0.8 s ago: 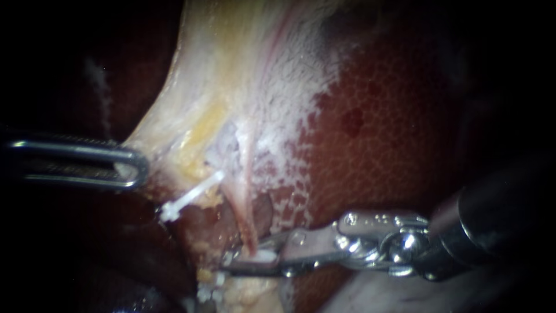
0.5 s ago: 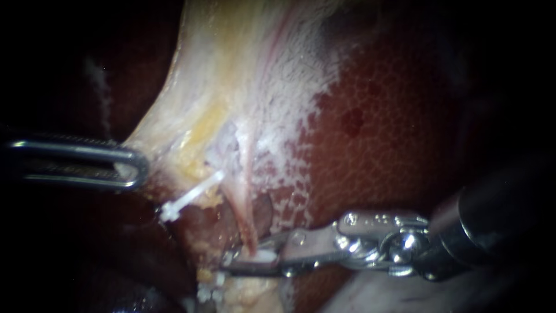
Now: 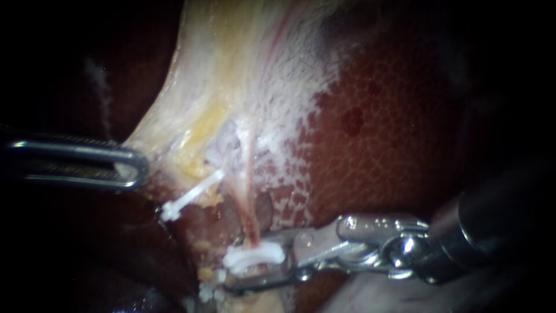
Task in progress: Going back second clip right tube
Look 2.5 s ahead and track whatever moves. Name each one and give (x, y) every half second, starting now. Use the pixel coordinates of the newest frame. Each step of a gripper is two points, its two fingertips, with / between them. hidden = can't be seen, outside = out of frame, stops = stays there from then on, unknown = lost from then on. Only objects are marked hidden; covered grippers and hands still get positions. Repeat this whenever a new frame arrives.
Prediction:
white curved surgical clip: (254, 257) (252, 253) (252, 250) (255, 245) (261, 240) (266, 241)
thin white surgical clip: (190, 196) (190, 194) (187, 190) (192, 184) (209, 181) (234, 185)
pale gallbladder with tubes: (224, 100) (224, 99) (222, 96) (226, 94) (234, 94) (243, 97)
left gripper: (146, 171)/(143, 163) (146, 170)/(143, 163) (143, 165)/(141, 158) (149, 162)/(146, 155) (165, 163)/(162, 156) (195, 174)/(193, 167)
right gripper: (238, 245)/(227, 285) (264, 218)/(259, 275) (321, 179)/(319, 243) (328, 177)/(328, 244) (330, 177)/(331, 244) (333, 174)/(334, 242)

